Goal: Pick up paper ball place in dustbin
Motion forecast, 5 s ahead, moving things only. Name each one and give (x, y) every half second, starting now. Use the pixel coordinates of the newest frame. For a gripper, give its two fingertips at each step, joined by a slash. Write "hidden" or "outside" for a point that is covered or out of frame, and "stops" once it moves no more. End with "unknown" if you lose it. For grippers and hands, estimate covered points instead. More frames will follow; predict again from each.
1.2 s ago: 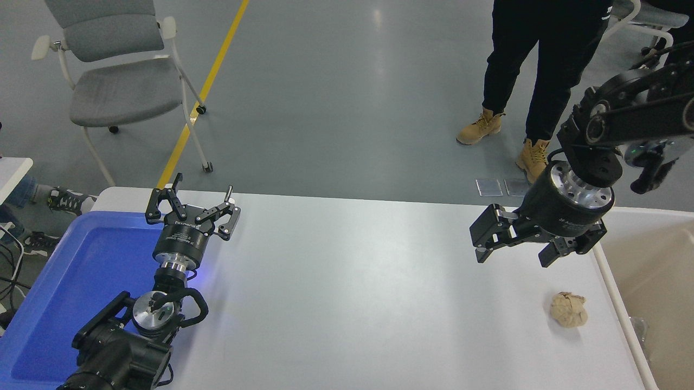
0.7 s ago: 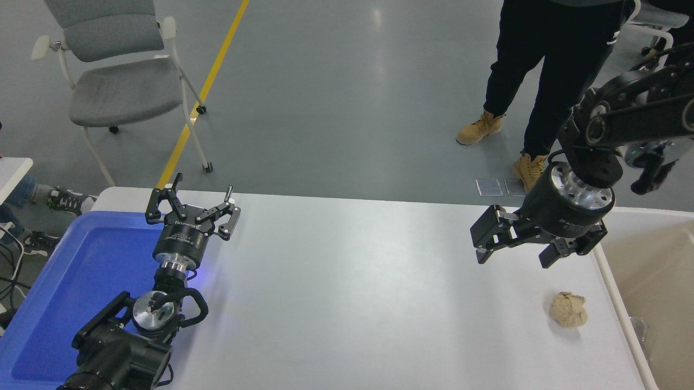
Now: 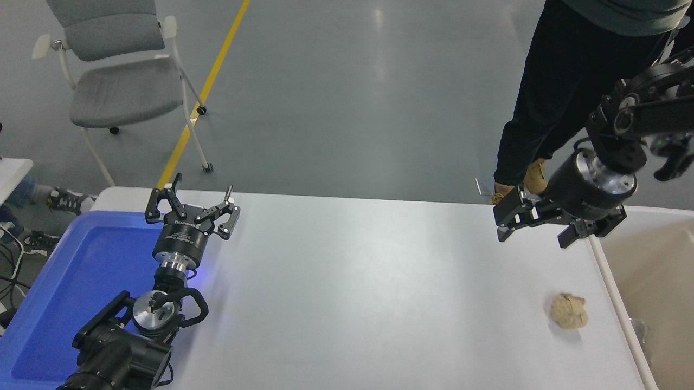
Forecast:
crumpled brown paper ball: (568, 310) (568, 310) (568, 310) (569, 310) (574, 310) (577, 306) (628, 260) (678, 204) (692, 185) hidden (691, 195)
robot's right gripper: (506, 237)/(561, 243) (562, 247)/(614, 249) (571, 291)/(619, 294) (551, 301)/(597, 305) (571, 308)/(577, 308) (575, 304)/(575, 304) (618, 269)/(618, 269) (674, 203)/(674, 203) outside outside outside

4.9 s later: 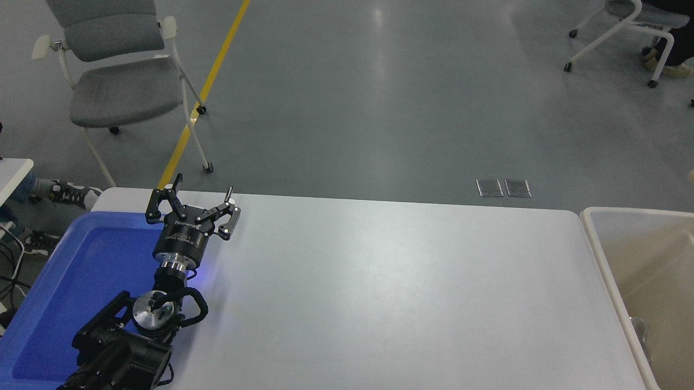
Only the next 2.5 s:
crumpled brown paper ball: (693, 175) (679, 272) (674, 295) hidden hidden hidden
robot's right gripper: outside (689, 264)/(689, 265) (691, 275)/(688, 319) (686, 265)/(681, 308) (647, 183)/(628, 223) (558, 145)/(523, 178)

